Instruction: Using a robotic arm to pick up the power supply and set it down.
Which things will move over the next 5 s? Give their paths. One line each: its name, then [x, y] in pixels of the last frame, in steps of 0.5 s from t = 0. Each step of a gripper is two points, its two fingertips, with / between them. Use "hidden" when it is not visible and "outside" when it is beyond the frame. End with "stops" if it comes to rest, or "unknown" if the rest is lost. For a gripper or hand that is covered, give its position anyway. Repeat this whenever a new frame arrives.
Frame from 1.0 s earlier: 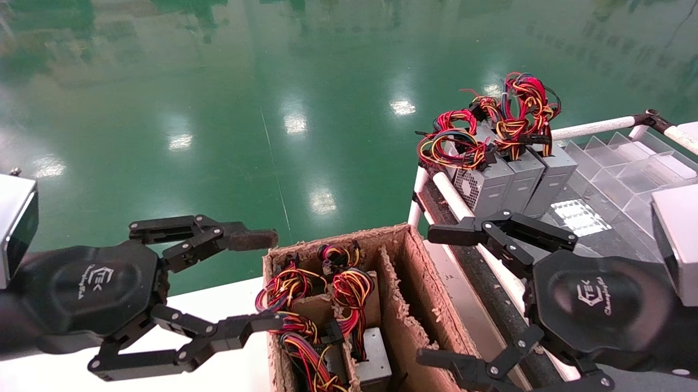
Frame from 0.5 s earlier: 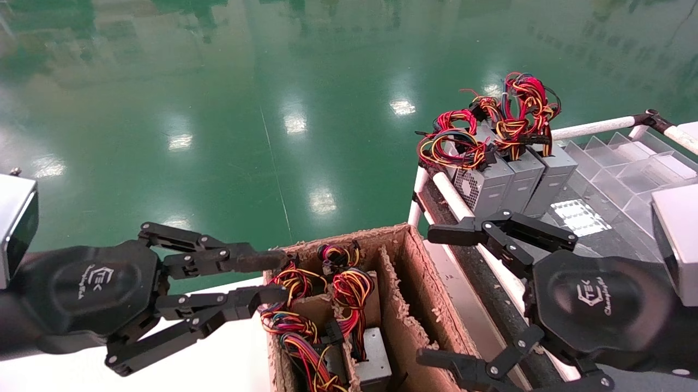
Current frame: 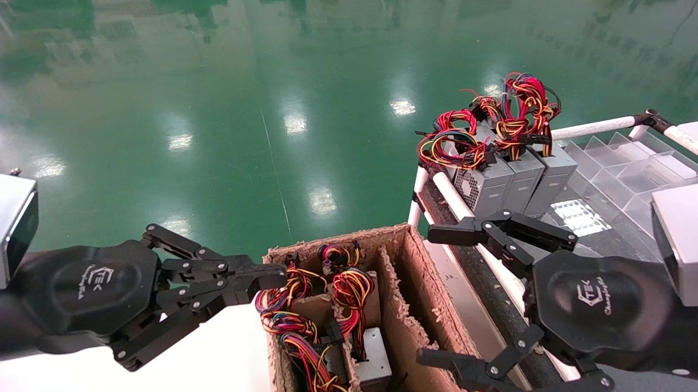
gray power supply with cables: [362, 336] [362, 336] [362, 336] [362, 336] [362, 337] [362, 338] [362, 339] [381, 301] [412, 235] [455, 172] [546, 167]
robot's left gripper: [287, 282]/[287, 270] [287, 281]/[287, 271] [285, 297]/[285, 257] [274, 326]/[275, 236] [264, 341]/[267, 227] stops
robot's right gripper: [421, 354]/[427, 257] [413, 332]/[423, 249] [385, 292]/[400, 237] [355, 304]/[369, 258] [346, 318]/[357, 275] [347, 322]/[354, 291] [349, 314]/[352, 301] [350, 291]/[351, 287] [383, 212]/[384, 208] [469, 115]/[471, 110] [577, 97]/[580, 93]

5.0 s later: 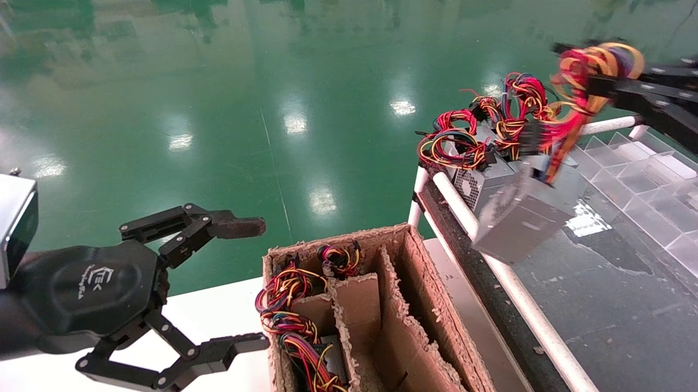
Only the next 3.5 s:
gray power supply with cables: [546, 167] [618, 211] [576, 216] [533, 220] [523, 213] [513, 206] [504, 200] [497, 199]
robot's right gripper: [577, 97]/[580, 93] [636, 141]/[639, 137] [596, 172]/[599, 168] [548, 160]/[550, 157] [510, 140]/[513, 138] [497, 129]/[499, 126] [500, 137]/[505, 131] [509, 129]/[523, 112]

